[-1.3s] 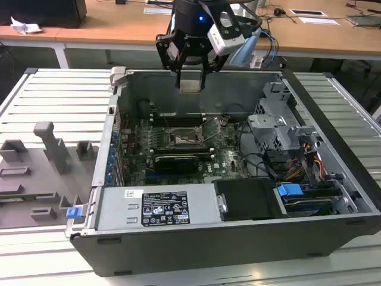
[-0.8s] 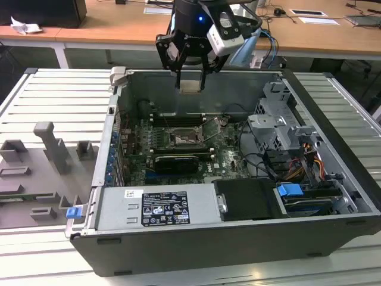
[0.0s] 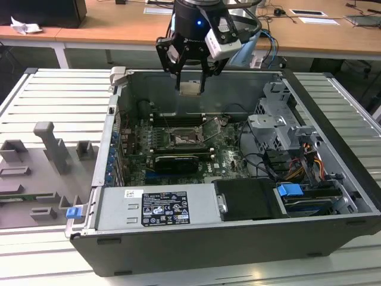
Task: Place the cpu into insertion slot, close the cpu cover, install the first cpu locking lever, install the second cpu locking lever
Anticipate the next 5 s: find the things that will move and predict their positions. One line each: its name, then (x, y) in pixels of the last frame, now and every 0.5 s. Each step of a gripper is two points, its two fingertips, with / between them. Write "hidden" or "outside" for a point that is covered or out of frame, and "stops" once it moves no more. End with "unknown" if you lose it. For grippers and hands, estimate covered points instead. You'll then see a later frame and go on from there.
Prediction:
gripper: (200, 92)/(179, 91) (200, 93)/(180, 91) (201, 95)/(181, 92) (201, 96)/(182, 92) (202, 97)/(183, 92) (202, 98)/(184, 92) stops

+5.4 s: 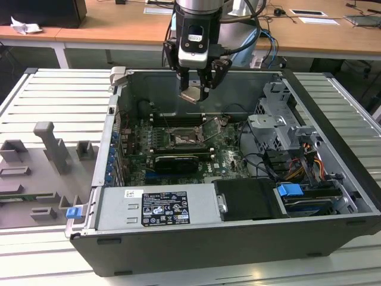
square silver CPU: (192, 94) (192, 94) (192, 94) (192, 95) (193, 95) (193, 96) (193, 98) (193, 99) (193, 104) (193, 109) (192, 113)
gripper: (202, 101)/(186, 93) (202, 102)/(186, 93) (202, 102)/(186, 93) (202, 102)/(187, 93) (202, 104)/(189, 94) (202, 104)/(190, 94) (202, 105)/(191, 94) (201, 107)/(192, 95) (200, 114)/(194, 101) (198, 119)/(195, 107) (196, 123)/(193, 110)

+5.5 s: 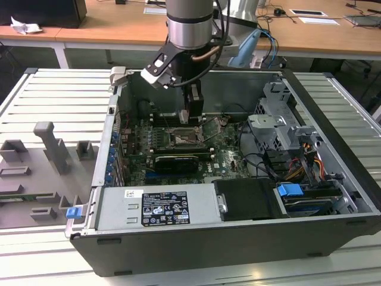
square silver CPU: (189, 116) (188, 118) (186, 121) (185, 125) (185, 127) (185, 130) (185, 133) stops
gripper: (192, 126)/(189, 114) (190, 129)/(187, 117) (189, 132)/(187, 119) (188, 135)/(186, 122) (187, 137)/(185, 124) (186, 139)/(185, 127) (186, 142)/(185, 130) (186, 143)/(185, 131) stops

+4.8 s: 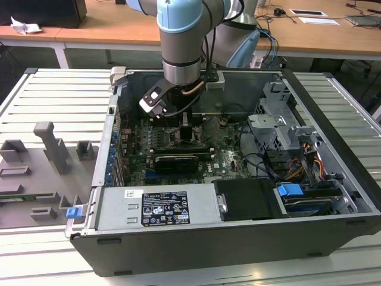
gripper: (186, 145)/(185, 133) (186, 144)/(185, 130) (186, 141)/(185, 129) (186, 136)/(185, 133) (186, 133)/(186, 133) (186, 134)/(186, 133) (188, 133)/(188, 133) (188, 129)/(188, 129) (190, 128)/(190, 128) (197, 128)/(197, 128) (202, 123)/(202, 123)

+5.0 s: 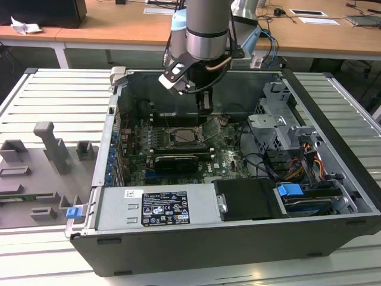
metal CPU socket cover: (210, 129) (210, 129) (210, 129) (210, 129) (210, 129) (210, 129) (210, 129) (208, 128) (203, 127) (197, 126) (189, 133)
gripper: (202, 123)/(202, 123) (211, 123)/(211, 123) (216, 123)/(216, 123) (223, 123)/(223, 123) (225, 124)/(225, 123) (227, 124)/(227, 124) (227, 125)/(227, 125) (223, 126)/(223, 126) (214, 126)/(214, 126) (203, 127)/(203, 127) (197, 130)/(197, 130)

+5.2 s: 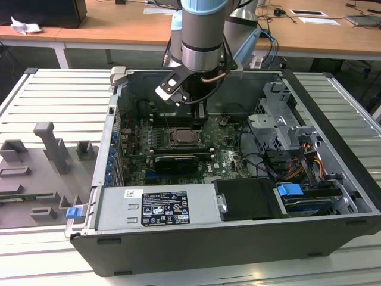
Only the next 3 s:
gripper: (196, 131)/(196, 131) (191, 131)/(191, 131) (189, 131)/(189, 131) (188, 130)/(188, 130) (188, 124)/(188, 124) stops

